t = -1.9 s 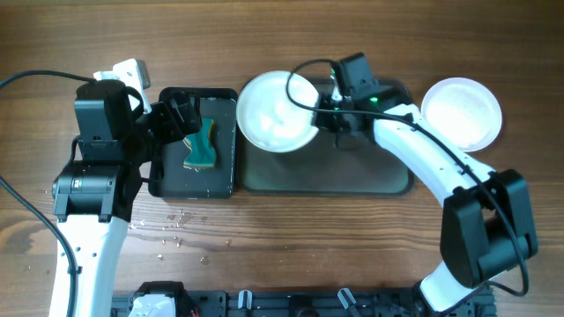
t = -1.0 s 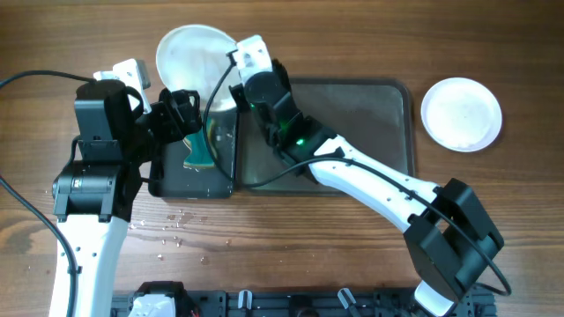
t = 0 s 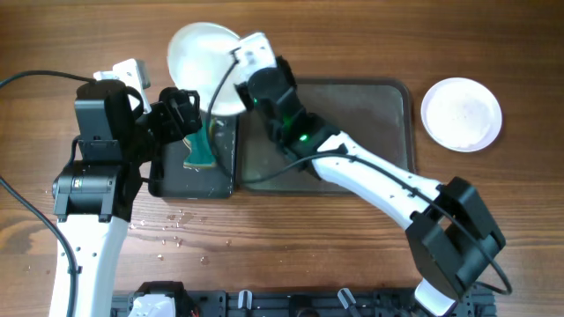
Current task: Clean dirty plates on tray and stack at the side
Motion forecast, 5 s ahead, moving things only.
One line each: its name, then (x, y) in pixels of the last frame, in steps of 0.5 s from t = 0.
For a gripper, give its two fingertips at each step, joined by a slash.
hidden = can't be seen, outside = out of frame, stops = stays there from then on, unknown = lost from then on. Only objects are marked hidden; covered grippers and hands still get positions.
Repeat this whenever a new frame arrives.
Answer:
white plate: (208, 69) (296, 68) (394, 80) (462, 104) (462, 113) stops
robot's right gripper: (254, 54)/(254, 54) (297, 78)/(297, 78) (448, 99)/(448, 99) (501, 127)/(502, 128) (482, 116)/(500, 138) (390, 105)/(426, 108) (364, 110)/(401, 106) (364, 110)/(401, 106) (367, 103)/(405, 99) (419, 74)/(482, 57) (449, 145)/(526, 131)

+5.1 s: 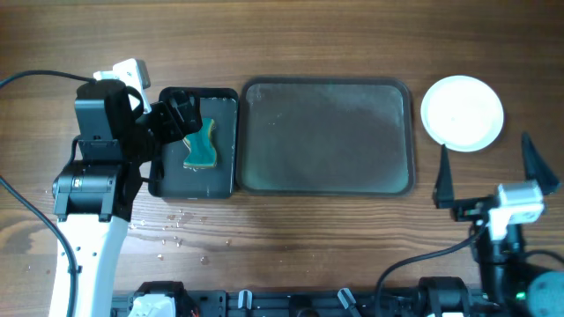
robot's left gripper: (151, 108)/(196, 96) (151, 108)/(196, 96) (151, 108)/(196, 96) (151, 108)/(196, 96) (151, 108)/(196, 96) (125, 114)/(178, 107) (78, 223)/(141, 225) (99, 194)/(156, 195) (122, 152)/(173, 158) (153, 169)/(195, 166) (157, 169)/(199, 167)
robot's right gripper: (446, 144)/(522, 133) (426, 155)/(489, 147) (402, 164)/(449, 159) stops

